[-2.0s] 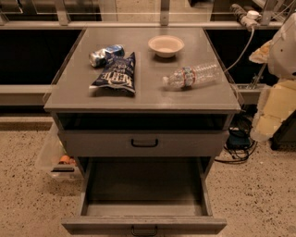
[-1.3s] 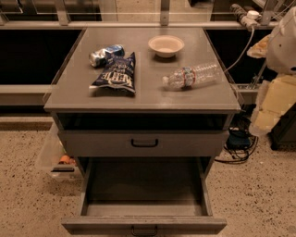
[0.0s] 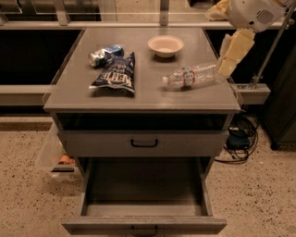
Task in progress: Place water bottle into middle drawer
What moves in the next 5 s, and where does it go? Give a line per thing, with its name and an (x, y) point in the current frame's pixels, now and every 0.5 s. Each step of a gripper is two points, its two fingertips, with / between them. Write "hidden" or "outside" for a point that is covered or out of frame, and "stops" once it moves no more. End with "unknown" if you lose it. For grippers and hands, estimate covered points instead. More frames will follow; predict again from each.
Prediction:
clear plastic water bottle: (193, 76) (193, 76) (193, 76) (193, 76) (193, 76) (192, 76) (191, 76) (189, 77) (188, 77) (193, 76) (212, 71)
robot gripper with yellow fingers: (219, 79)/(207, 15) (225, 74)/(221, 15) (231, 69)/(235, 15) (217, 77)/(220, 31) (203, 84)/(204, 47) (198, 86)/(199, 55) (192, 87)/(194, 62) (191, 85)/(192, 67) (192, 84)/(193, 68) (199, 81)/(200, 68) (216, 78)/(219, 65)

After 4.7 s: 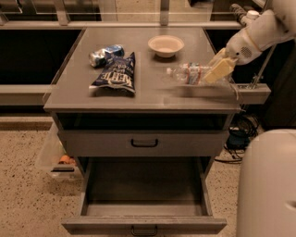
clear plastic water bottle: (200, 75) (218, 68) (221, 78) (216, 97) (211, 115) (203, 133) (188, 159) (177, 176) (174, 180) (170, 184) (166, 189)
robot gripper with yellow fingers: (205, 80)/(206, 68) (221, 77)/(225, 63) (223, 88)/(228, 74) (218, 106)/(225, 92) (213, 125)/(221, 110) (204, 142)/(213, 128) (188, 168)/(197, 156) (177, 184)/(185, 174) (174, 187)/(182, 178) (170, 191)/(178, 182) (166, 195)/(174, 187)

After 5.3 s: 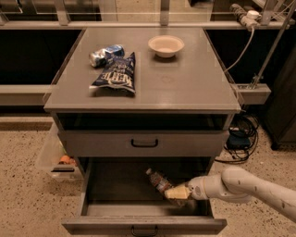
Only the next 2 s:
clear plastic water bottle: (167, 188) (169, 188) (169, 188) (173, 187) (175, 188)

